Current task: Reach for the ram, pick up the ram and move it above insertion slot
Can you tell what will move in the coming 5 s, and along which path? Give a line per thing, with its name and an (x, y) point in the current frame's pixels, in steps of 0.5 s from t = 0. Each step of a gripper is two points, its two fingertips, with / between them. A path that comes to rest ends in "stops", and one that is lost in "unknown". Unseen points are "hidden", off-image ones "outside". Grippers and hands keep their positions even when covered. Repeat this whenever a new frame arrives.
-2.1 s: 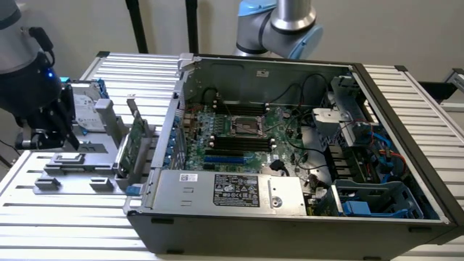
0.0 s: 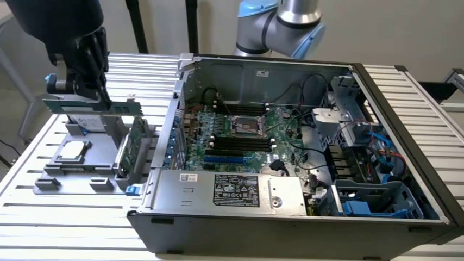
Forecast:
green RAM stick: (93, 107) (108, 105) (123, 103) (138, 102) (154, 101) (170, 101) (183, 98) (193, 92) (200, 87) (210, 84) (222, 84)
gripper: (110, 108)/(109, 110) (123, 100)/(122, 102) (139, 100)/(139, 102) (155, 100)/(155, 102) (171, 100)/(171, 102) (187, 100)/(187, 102) (201, 98)/(201, 100) (208, 92)/(208, 94) (214, 87)/(214, 89) (222, 84)/(223, 85) (234, 84)/(235, 85)

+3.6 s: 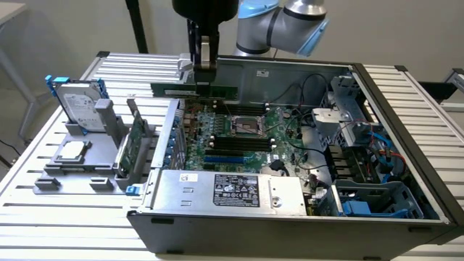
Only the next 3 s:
green RAM stick: (194, 91) (202, 87) (212, 84) (225, 84) (235, 87) (240, 88) (243, 90)
gripper: (209, 91)/(209, 93) (215, 86)/(216, 88) (224, 84)/(225, 85) (237, 84)/(237, 85) (248, 86)/(248, 87) (251, 89)/(251, 90) (254, 90)/(255, 91)

